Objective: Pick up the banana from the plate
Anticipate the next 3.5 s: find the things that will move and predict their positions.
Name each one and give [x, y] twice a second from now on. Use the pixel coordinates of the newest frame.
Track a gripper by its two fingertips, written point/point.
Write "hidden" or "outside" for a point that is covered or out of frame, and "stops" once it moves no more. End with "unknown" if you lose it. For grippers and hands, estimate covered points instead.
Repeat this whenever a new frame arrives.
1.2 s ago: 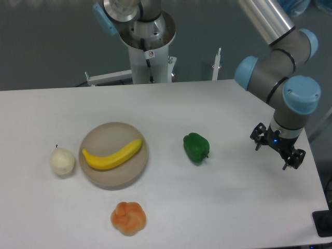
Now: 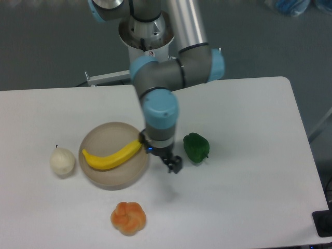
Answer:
yellow banana: [113, 157] [113, 157] [113, 157] [112, 157] [116, 158] [132, 162] [179, 169] [225, 176]
gripper: [174, 170]/[153, 152] [138, 166]/[120, 148] [129, 160]/[112, 142] [126, 161]/[111, 144] [120, 156]/[118, 154] [142, 163]/[141, 162] [197, 172]/[195, 171] [239, 167]/[237, 166]

